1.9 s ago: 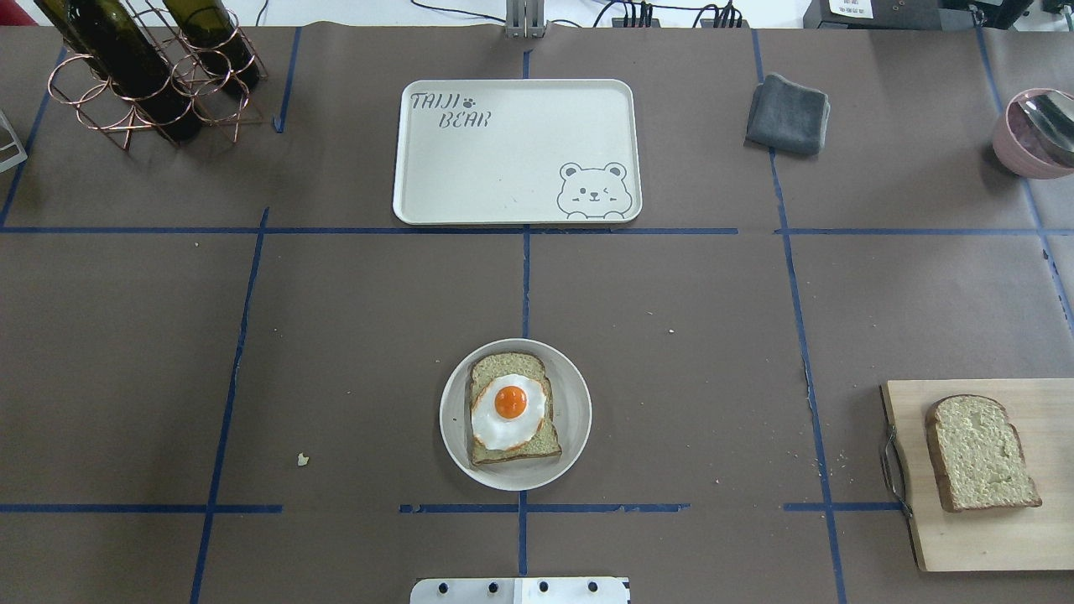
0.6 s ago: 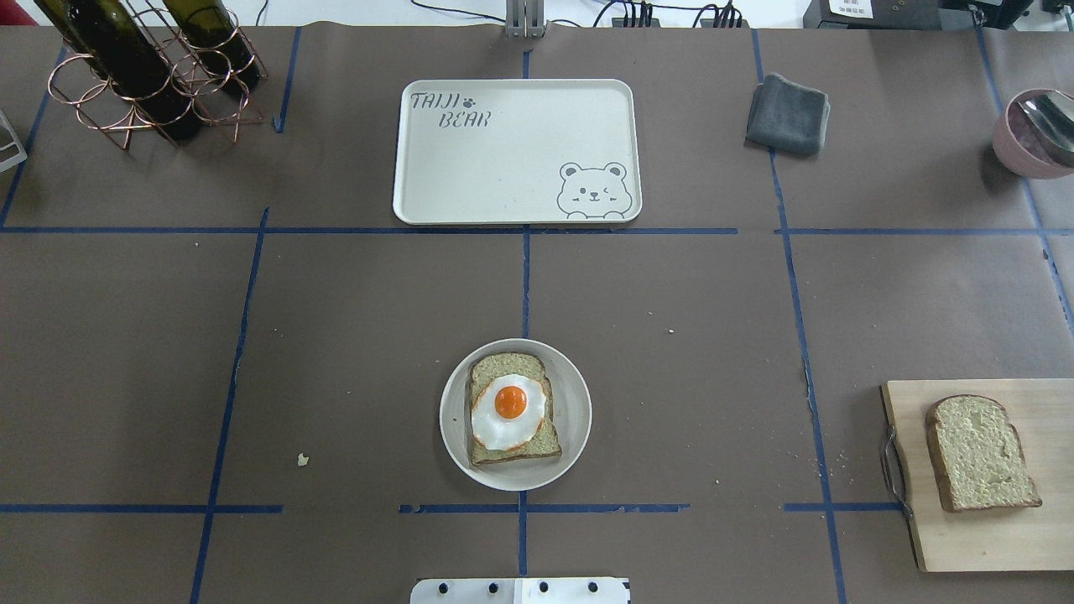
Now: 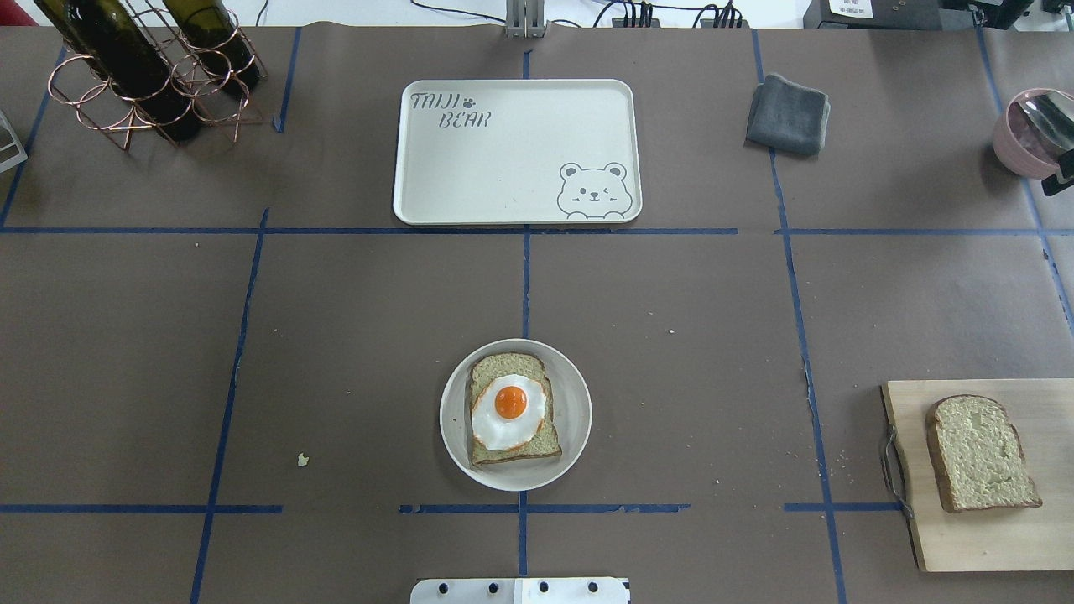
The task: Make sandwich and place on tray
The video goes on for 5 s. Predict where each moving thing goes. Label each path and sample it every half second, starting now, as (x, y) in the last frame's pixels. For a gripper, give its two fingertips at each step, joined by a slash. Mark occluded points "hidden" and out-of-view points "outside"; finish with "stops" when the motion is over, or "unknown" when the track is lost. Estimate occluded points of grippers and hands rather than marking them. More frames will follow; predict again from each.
robot's left gripper: outside outside outside/(29, 151) outside/(60, 163) (12, 178)/(80, 171) stops
robot's right gripper: (1046, 193)/outside (1036, 286)/outside (1034, 357)/outside (1013, 383)/outside (999, 416)/(1058, 414) (996, 443)/(1055, 438) (992, 453)/(1039, 448) (997, 454)/(1024, 451) (1001, 455)/(1025, 453) (1002, 456)/(1025, 453) (1001, 451)/(1011, 450)

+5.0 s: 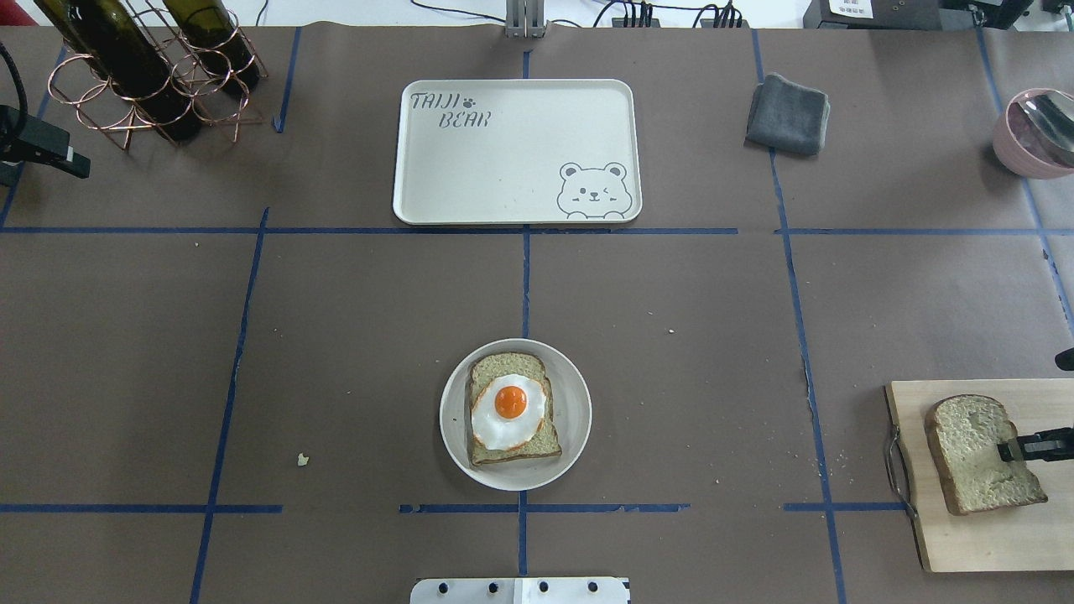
plain bread slice: (983, 455) (911, 413) (839, 371) (695, 357) (557, 372) (517, 385) stops
robot's left gripper: (11, 177)/(80, 170) (11, 176)/(79, 169) (11, 178)/(80, 170) (12, 179)/(80, 172) (11, 181)/(80, 174) (25, 188)/(92, 180) (112, 220)/(173, 208) (248, 263)/(307, 250) (341, 321)/(392, 309) (397, 391)/(437, 381) (432, 436)/(461, 429)
robot's right gripper: (1001, 451)/(1011, 450) (972, 430)/(980, 429) (867, 366)/(871, 367) (703, 326)/(708, 327) (575, 370)/(580, 371) (547, 377)/(552, 378) (540, 380)/(551, 381) (524, 368)/(577, 373) (571, 320)/(638, 330) (641, 277)/(709, 283) (667, 272)/(736, 277)

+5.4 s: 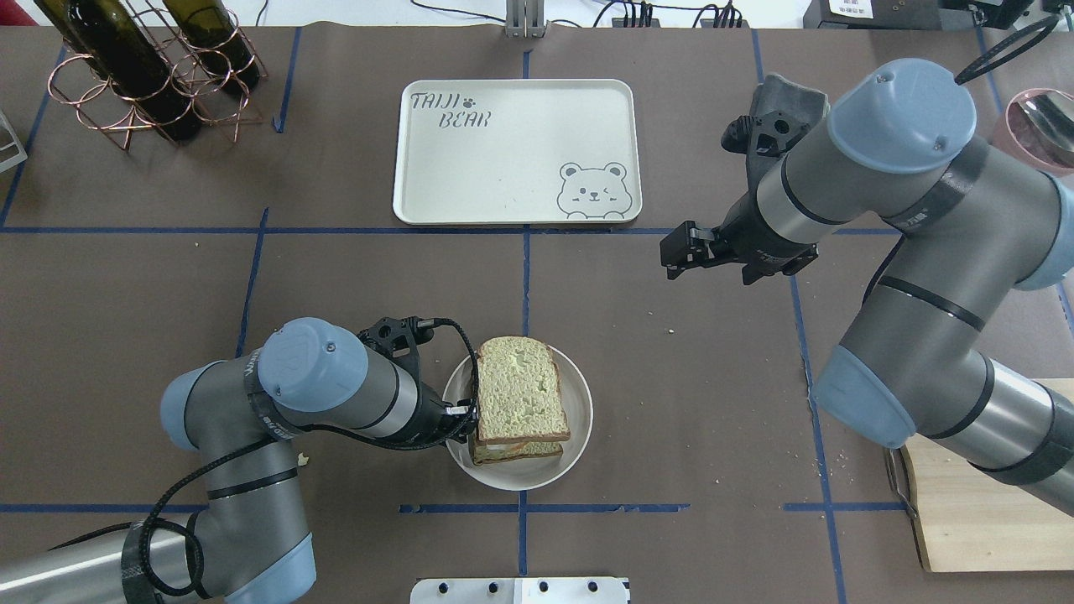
plain bread slice: (520, 391) (534, 388) (546, 377) (548, 339) (519, 246) (506, 168) (503, 127) (502, 109) stops
round white plate: (517, 414) (527, 410) (537, 401) (544, 366) (524, 273) (518, 193) (515, 148) (512, 127) stops
bread slice with fried egg: (515, 409) (524, 404) (534, 394) (541, 360) (520, 270) (512, 191) (510, 147) (508, 127) stops
robot's left gripper: (444, 441)/(464, 436) (453, 432)/(457, 431) (466, 418)/(469, 417) (473, 395)/(476, 393) (460, 321)/(462, 319) (472, 240)/(474, 237) (485, 201)/(487, 197) (490, 180)/(491, 177) (489, 184)/(493, 175) (445, 232)/(475, 181) (334, 212)/(384, 170)
robot's right gripper: (671, 272)/(739, 277) (687, 277)/(756, 282) (726, 285)/(795, 286) (776, 282)/(844, 276) (886, 273)/(952, 260) (988, 252)/(1054, 234) (1028, 244)/outside (1032, 244)/outside (1032, 241)/outside (1033, 240)/outside outside

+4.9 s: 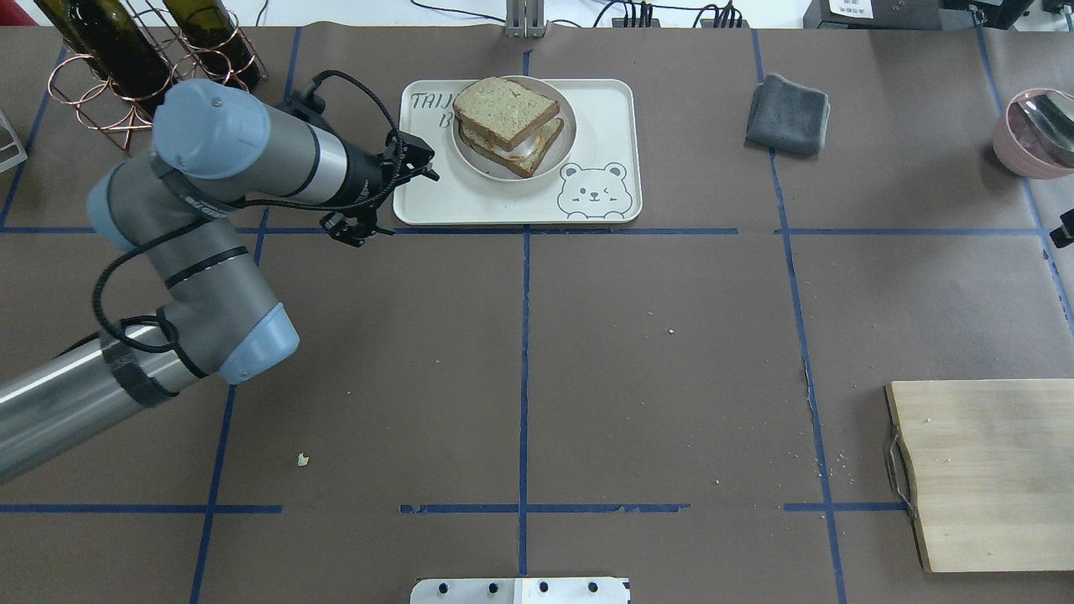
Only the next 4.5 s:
robot's left gripper: (373, 223)/(417, 176) (222, 179)/(284, 156) outside/(76, 137) outside outside outside outside stops
robot's right gripper: (1065, 241)/outside outside outside outside outside outside outside outside outside outside

